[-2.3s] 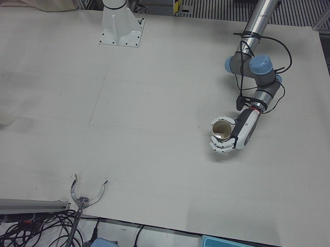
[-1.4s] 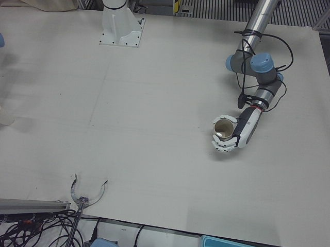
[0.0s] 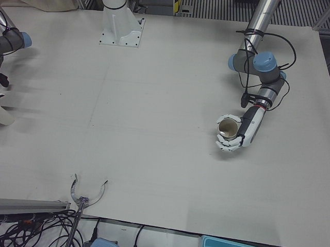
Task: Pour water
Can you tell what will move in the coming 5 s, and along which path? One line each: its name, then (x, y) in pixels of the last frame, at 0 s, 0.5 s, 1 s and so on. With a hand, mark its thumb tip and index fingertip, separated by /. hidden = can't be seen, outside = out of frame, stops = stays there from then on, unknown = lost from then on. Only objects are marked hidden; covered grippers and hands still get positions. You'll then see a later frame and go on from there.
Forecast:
left robot hand: (4, 95)/(0, 126) (5, 97)/(0, 127) (5, 99)/(0, 128) (8, 99)/(0, 129) (10, 100)/(0, 128) (11, 101)/(0, 126) (11, 102)/(0, 125) (9, 105)/(0, 122) (5, 109)/(0, 120) (3, 109)/(0, 118) (2, 109)/(0, 116)

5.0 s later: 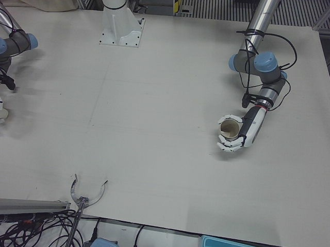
beige cup: (229, 129) (215, 127) (179, 120) (127, 109) (93, 101) (87, 97) (82, 93) (77, 91) (72, 89) (89, 97) (122, 112)
cream plastic pitcher: (1, 112) hidden hidden hidden hidden hidden (4, 74) (7, 72) (10, 71) hidden hidden
left robot hand: (2, 109)/(0, 116) outside outside outside outside outside (16, 69)/(0, 83) (19, 67)/(6, 81) (21, 65)/(12, 80) outside outside
right robot hand: (219, 123)/(219, 135) (204, 120)/(204, 133) (171, 111)/(168, 125) (123, 98)/(115, 112) (92, 89)/(80, 102) (87, 86)/(75, 99) (83, 82)/(70, 95) (78, 80)/(64, 93) (73, 79)/(59, 91) (89, 86)/(76, 100) (119, 101)/(110, 115)

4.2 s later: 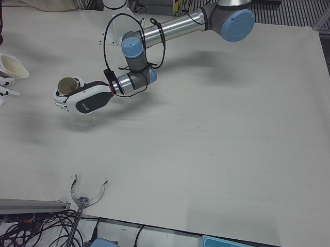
beige cup: (70, 89) (103, 103) (136, 118) (167, 128) (193, 129) (220, 131) (234, 131) (235, 132) (235, 132) (233, 136) (225, 144)
right robot hand: (71, 78)/(56, 91) (101, 92)/(90, 106) (131, 107)/(124, 122) (159, 117)/(155, 132) (184, 121)/(183, 135) (209, 124)/(210, 137) (223, 126)/(225, 138) (224, 126)/(227, 138) (225, 127)/(227, 140) (227, 125)/(230, 143) (232, 118)/(242, 149)

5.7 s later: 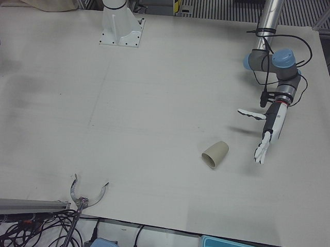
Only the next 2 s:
right robot hand: (238, 110)/(256, 157) (242, 107)/(261, 155) (246, 104)/(265, 152) (249, 100)/(269, 148) (253, 97)/(273, 144)

